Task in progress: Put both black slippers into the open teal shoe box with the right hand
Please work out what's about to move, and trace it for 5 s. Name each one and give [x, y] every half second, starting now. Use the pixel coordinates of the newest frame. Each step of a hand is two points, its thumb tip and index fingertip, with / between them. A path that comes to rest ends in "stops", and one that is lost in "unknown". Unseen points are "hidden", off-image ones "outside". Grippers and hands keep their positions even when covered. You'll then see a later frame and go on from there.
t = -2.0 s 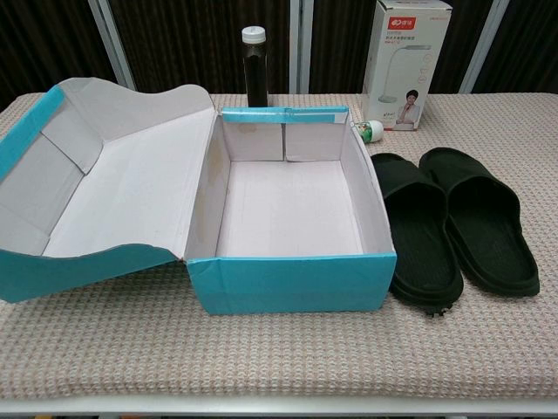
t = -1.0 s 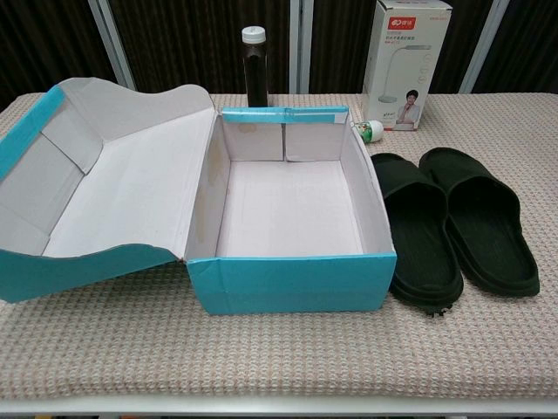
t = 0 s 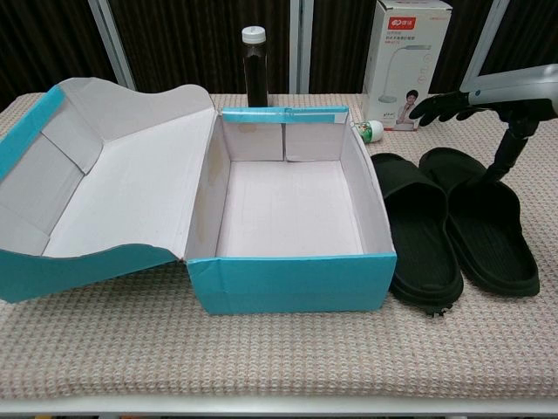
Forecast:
black slipper: [418, 231] [418, 231] [418, 231] [418, 231] [418, 231] [417, 230] [414, 215] [417, 183] [414, 129] [383, 75] [316, 88]
right robot hand: [468, 183]/[411, 116] [439, 191]/[391, 131] [426, 196]/[383, 141] [417, 193]/[378, 140] [413, 196]/[376, 148] [415, 192]/[377, 145] [422, 176]/[383, 128] [435, 144]/[395, 94] [436, 86]/[395, 45] [409, 32]/[371, 0] [345, 47]/[314, 9]

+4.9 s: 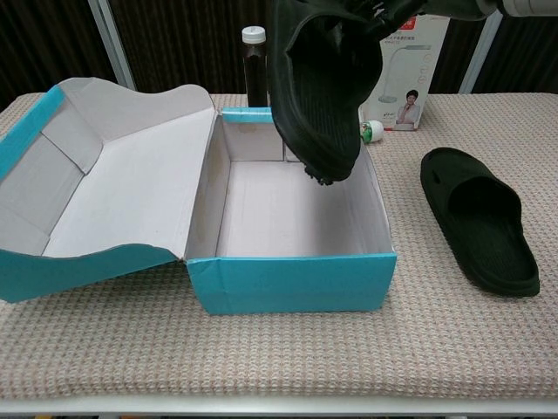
black slipper: [323, 79] [289, 126] [265, 146] [247, 155] [236, 167] [238, 175] [241, 183] [242, 184] [243, 189] [240, 197] [240, 196]
teal shoe box: [209, 201] [209, 201] [209, 201] [209, 201] [208, 201] [208, 202] [208, 206] [209, 206] [214, 208] stops
right robot hand: [353, 37]/[320, 0] [315, 86]/[288, 45] [289, 108]/[265, 67] [270, 120]/[247, 78] [258, 137]/[235, 94] [258, 155]/[242, 113] [265, 172]/[243, 111] [273, 164]/[250, 100] [277, 161]/[250, 93] [270, 167]/[239, 90] [260, 142]/[231, 54]

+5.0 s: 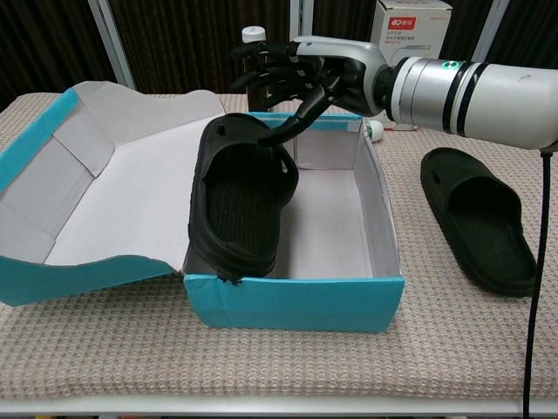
black slipper: [240, 196] [240, 196] [255, 202] [262, 203] stops
right robot hand: [260, 142]/[231, 54] [225, 141]/[195, 53] [243, 160]/[213, 73] [254, 154]/[226, 68] [317, 122]/[285, 33] [449, 138]/[403, 67] [510, 179]/[468, 114] [478, 193]/[434, 133] [470, 199]/[425, 143] [474, 198]/[428, 145] [477, 188]/[431, 143]

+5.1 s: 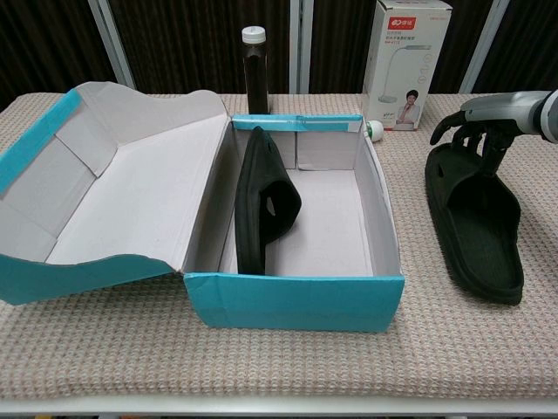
black slipper: [477, 223] [480, 172] [437, 108] [379, 108] [346, 140] [342, 159] [339, 172] [335, 177] [328, 173] [330, 182] [329, 187]
right robot hand: [477, 185]/[432, 142] [488, 129]/[438, 85] [453, 59]/[408, 24] [396, 57]/[354, 13] [364, 91]/[318, 40] [363, 115]/[314, 63] [361, 128]/[311, 79] [355, 135]/[307, 83] [349, 133]/[306, 80] [350, 151]/[307, 97] [345, 161]/[307, 82]

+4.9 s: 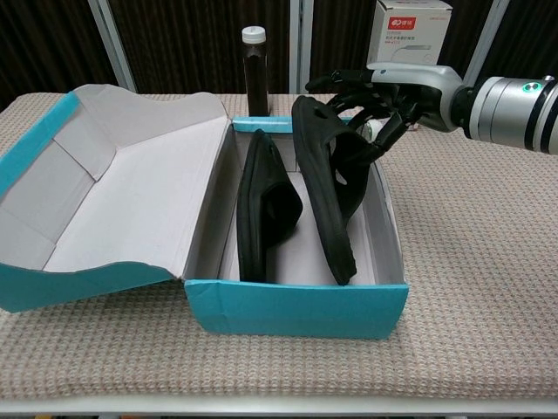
black slipper: [330, 185] [322, 194] [319, 197] [319, 197] [321, 199] [327, 205] [331, 209] [332, 216] [331, 225] [327, 226] [329, 214]
right robot hand: [345, 163]/[307, 86] [346, 152]/[308, 67] [313, 134]/[276, 40] [311, 130]/[271, 27] [325, 154]/[284, 59] [337, 169]/[300, 81] [328, 167]/[287, 71] [326, 197]/[275, 97] [328, 226]/[271, 126] [325, 237]/[266, 136] [338, 184]/[282, 69]

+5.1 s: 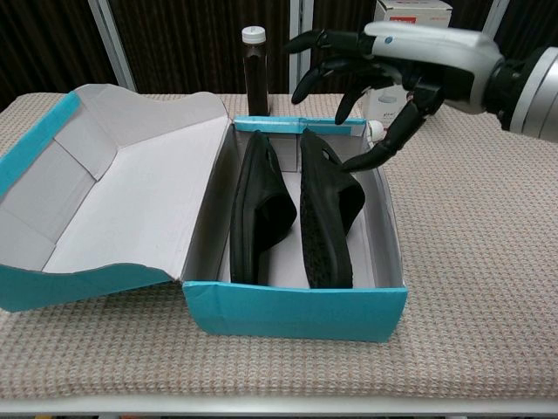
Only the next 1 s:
right robot hand: [342, 168]/[287, 48] [474, 117]/[436, 20] outside

